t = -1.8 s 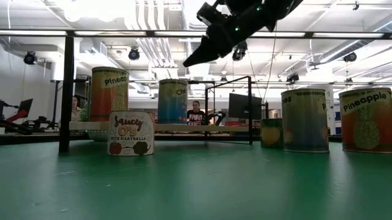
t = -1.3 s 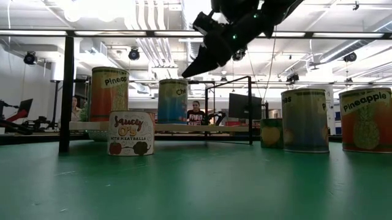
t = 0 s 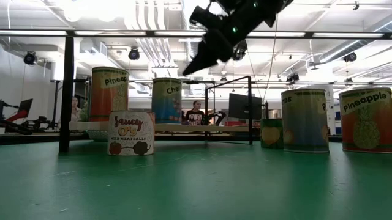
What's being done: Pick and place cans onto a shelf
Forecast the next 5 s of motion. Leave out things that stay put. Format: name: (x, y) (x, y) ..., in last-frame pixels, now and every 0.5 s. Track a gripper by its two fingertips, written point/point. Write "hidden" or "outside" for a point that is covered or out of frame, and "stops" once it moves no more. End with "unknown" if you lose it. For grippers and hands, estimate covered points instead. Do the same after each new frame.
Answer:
blue cherries can: (167, 101) (167, 101) (169, 101) (177, 102) (185, 103) (193, 103) (202, 104) (206, 104) stops
robot's right gripper: (183, 74)/(183, 74) (168, 54)/(168, 54) (173, 81)/(174, 81) (187, 77)/(187, 76) (185, 76)/(185, 76) (199, 90)/(199, 89) (204, 90)/(204, 89) (206, 70)/(207, 70) (286, 40)/(286, 42) (330, 78)/(319, 84) (317, 93)/(301, 96)

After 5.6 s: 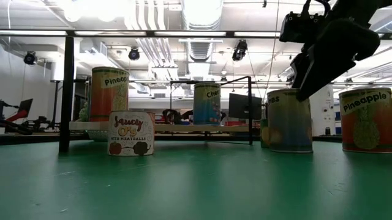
peaches can: (290, 121) (278, 121) (274, 121) (271, 121) (268, 121) (228, 124) (168, 129) (151, 130) (178, 118) (196, 110) (184, 123)
white Saucy O's can: (131, 133) (131, 133) (131, 133) (131, 133) (131, 133) (129, 133) (100, 133) (46, 133) hidden hidden (45, 133)
robot's left gripper: outside outside outside outside outside outside outside outside (229, 6)/(229, 6) outside (49, 70)/(49, 70)
robot's right gripper: (299, 101)/(290, 102) (290, 81)/(284, 84) (291, 76)/(281, 81) (300, 98)/(288, 99) (278, 103)/(271, 104) (265, 93)/(259, 93) (259, 59)/(252, 61) (256, 54)/(250, 58) (264, 49)/(253, 56) (267, 47)/(254, 55) (269, 46)/(255, 55)

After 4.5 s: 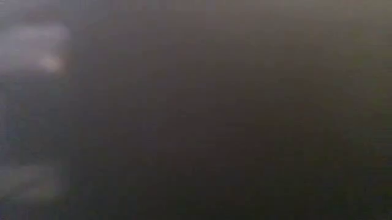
peaches can: (196, 110) (184, 123) (187, 128) (190, 129) (189, 130) (194, 118) (208, 112) (247, 128) (245, 131) (248, 130) (252, 130)
robot's left gripper: outside (49, 70)/(49, 70) (170, 58)/(170, 58) (201, 75)/(203, 77) (196, 101)/(200, 120) (192, 115)/(195, 134) (203, 64)/(209, 74) (224, 20)/(228, 20) (236, 79)/(248, 89) (239, 113)/(251, 122) (239, 125)/(250, 136)
robot's right gripper: (267, 47)/(254, 55) (269, 46)/(255, 55) (270, 51)/(256, 63) (293, 63)/(270, 73) (302, 70)/(276, 78) (308, 81)/(281, 87) (302, 72)/(276, 79) (306, 58)/(280, 69) (315, 72)/(288, 81) (317, 74)/(289, 82) (319, 76)/(291, 84)

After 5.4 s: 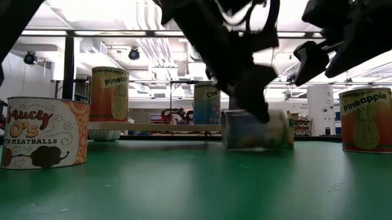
peaches can: (255, 130) (274, 131) (280, 131) (287, 131) (293, 130) (285, 57) (256, 17) (232, 1) (227, 2) stops
robot's left gripper: (255, 107)/(265, 116) (260, 101)/(271, 107) (263, 97)/(283, 104) (271, 108)/(296, 110) (274, 138)/(296, 143) (273, 63)/(294, 70) outside outside outside outside outside
robot's right gripper: (326, 75)/(298, 83) (328, 62)/(303, 74) (329, 64)/(303, 75) (329, 64)/(303, 75) (329, 64)/(303, 75) (323, 32)/(297, 48) outside/(290, 19) outside outside outside outside

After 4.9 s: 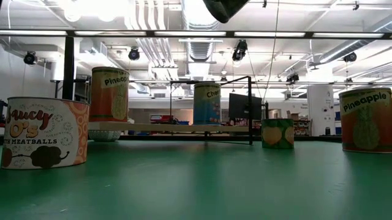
peaches can: (227, 2) (232, 1) (202, 32) (189, 78) (186, 98) (188, 105) (187, 103) (185, 95) (184, 100) (183, 106) (183, 108)
robot's right gripper: outside outside (193, 21)/(191, 28) (182, 72)/(183, 75) (184, 93)/(186, 95) (185, 97)/(187, 99) (184, 92)/(186, 94) (181, 78)/(183, 82) (179, 91)/(181, 95) (178, 84)/(181, 89) (200, 19)/(197, 34)

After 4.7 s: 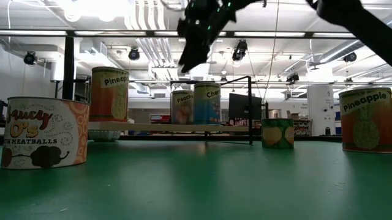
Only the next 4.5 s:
robot's left gripper: outside outside outside (14, 33)/outside (39, 45)/(6, 5) outside outside outside outside outside
robot's right gripper: (180, 64)/(182, 70) outside/(207, 4) outside outside outside (330, 33)/(325, 51) (373, 64)/(378, 71) (364, 75)/(369, 85) (369, 92)/(371, 96) (361, 100)/(362, 101)

